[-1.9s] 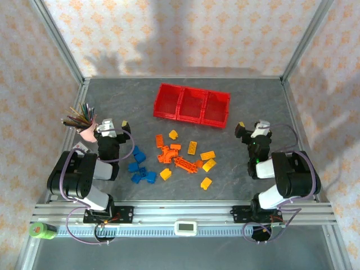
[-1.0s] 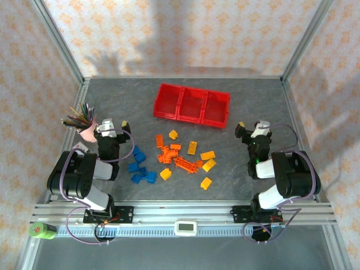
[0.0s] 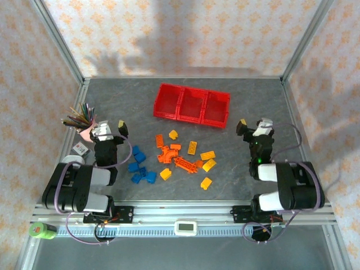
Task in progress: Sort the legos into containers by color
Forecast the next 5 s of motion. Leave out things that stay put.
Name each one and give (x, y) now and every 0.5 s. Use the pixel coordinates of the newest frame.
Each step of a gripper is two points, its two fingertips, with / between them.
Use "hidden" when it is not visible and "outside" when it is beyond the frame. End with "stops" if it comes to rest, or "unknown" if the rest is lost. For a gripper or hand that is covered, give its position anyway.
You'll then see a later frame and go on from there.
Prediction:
small rounded yellow brick: (173, 134) (173, 134) (173, 134) (173, 134) hidden hidden hidden (174, 135) hidden (168, 108) hidden
robot's left gripper: (99, 126)/(119, 121) (95, 118)/(114, 111) (110, 122)/(126, 113) (149, 131)/(167, 128) (164, 132)/(181, 130) (168, 132)/(182, 131) (169, 132)/(178, 132) (171, 131)/(177, 131) (167, 104)/(172, 103) (160, 97)/(170, 95) (162, 100)/(175, 98)
robot's right gripper: (244, 120)/(263, 124) (257, 111)/(273, 122) (237, 116)/(253, 127) (206, 134)/(224, 138) (205, 136)/(222, 141) (205, 138)/(222, 142) (205, 138)/(222, 143) (204, 138)/(221, 142) (198, 128)/(215, 132) (200, 120)/(216, 126) (206, 119)/(222, 125)

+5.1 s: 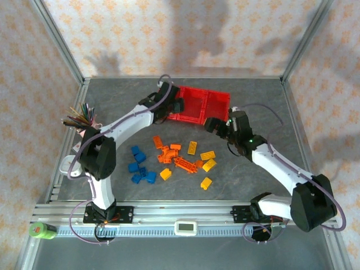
yellow rectangular brick: (192, 147) (192, 147) (192, 147) (191, 148) (190, 138) (171, 105) (172, 102) (172, 101) hidden (172, 101) (172, 101)
robot's left gripper: (166, 104)/(179, 103) (180, 134)/(196, 136) (186, 143)/(200, 145) (189, 142)/(196, 144) (188, 131)/(194, 131) (165, 98)/(171, 97) (164, 93)/(173, 92) (165, 97)/(175, 96) (181, 122)/(194, 124) (192, 138)/(206, 142) (198, 149)/(213, 151)
robot's right gripper: (208, 122)/(224, 129) (214, 141)/(231, 148) (217, 144)/(233, 151) (216, 144)/(232, 152) (212, 136)/(228, 143) (201, 125)/(216, 132) (200, 122)/(215, 129) (206, 118)/(221, 125) (215, 129)/(232, 137) (233, 141)/(248, 153) (235, 143)/(249, 156)

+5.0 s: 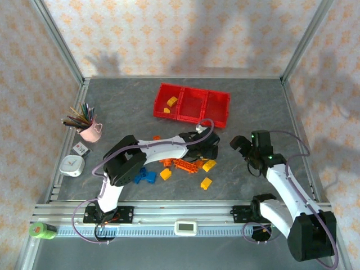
yellow rectangular brick: (208, 155) hidden hidden hidden hidden hidden hidden (165, 104) stops
robot's left gripper: (198, 149)/(213, 151) (200, 153)/(215, 155) (201, 152)/(216, 154) (202, 152)/(216, 153) (199, 149)/(212, 150) (171, 110)/(184, 107) (162, 94)/(174, 90) (163, 90)/(177, 86) (181, 119)/(197, 119) (199, 147)/(213, 153) (207, 153)/(219, 160)
robot's right gripper: (235, 143)/(249, 156) (239, 142)/(253, 155) (239, 141)/(253, 155) (239, 141)/(252, 154) (236, 141)/(249, 154) (214, 133)/(228, 142) (210, 127)/(223, 136) (210, 124)/(224, 133) (224, 129)/(239, 139) (233, 144)/(248, 157) (234, 148)/(249, 162)

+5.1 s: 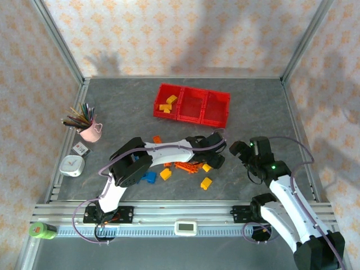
yellow rectangular brick: (209, 165) (209, 165) (209, 165) hidden hidden hidden (173, 107) stops
robot's left gripper: (208, 153)/(219, 161) (208, 158)/(217, 165) (209, 159)/(214, 163) (200, 137)/(205, 139) (169, 99)/(175, 99) (166, 91)/(174, 90) (165, 92)/(177, 90) (185, 138)/(198, 141) (196, 169)/(209, 175) (198, 177)/(211, 184) (202, 179)/(210, 183)
robot's right gripper: (234, 148)/(249, 162) (234, 150)/(248, 164) (234, 151)/(248, 164) (229, 140)/(243, 152) (214, 131)/(227, 140) (213, 128)/(227, 136) (217, 128)/(232, 136) (225, 139)/(241, 149) (226, 154)/(241, 166) (226, 156)/(240, 168) (226, 157)/(240, 169)

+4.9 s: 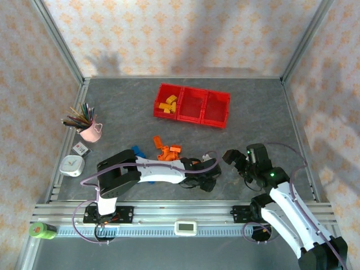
robot's left gripper: (202, 179)/(211, 184) (203, 173)/(209, 175) (177, 127)/(183, 127) (166, 99)/(171, 98) (163, 89)/(173, 88) (160, 109)/(173, 108) (163, 145)/(176, 146) (162, 163)/(177, 164) (163, 171)/(177, 173) (166, 174)/(174, 176) (168, 162)/(174, 163)
robot's right gripper: (226, 157)/(240, 169) (223, 153)/(236, 165) (213, 135)/(224, 144) (204, 123)/(216, 131) (202, 122)/(215, 129) (198, 127)/(211, 133) (190, 143)/(204, 146) (193, 156)/(208, 158) (194, 156)/(209, 159) (194, 156)/(209, 159) (192, 151)/(207, 153)

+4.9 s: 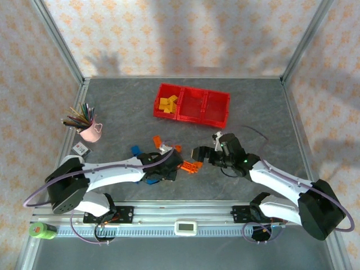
robot's left gripper: (167, 170)/(173, 171) (158, 113)/(164, 113) (161, 95)/(168, 94) (159, 94)/(172, 92) (141, 118)/(160, 114) (135, 134)/(153, 128) (134, 138)/(152, 131) (135, 138)/(152, 132) (137, 137)/(154, 131) (143, 130)/(159, 122) (146, 124)/(162, 116)
robot's right gripper: (193, 154)/(208, 157) (190, 136)/(205, 140) (193, 131)/(208, 136) (189, 129)/(206, 132) (179, 135)/(197, 136) (171, 144)/(187, 146) (169, 144)/(183, 147) (172, 145)/(182, 147) (176, 135)/(184, 136) (188, 102)/(196, 105) (187, 95)/(201, 98)

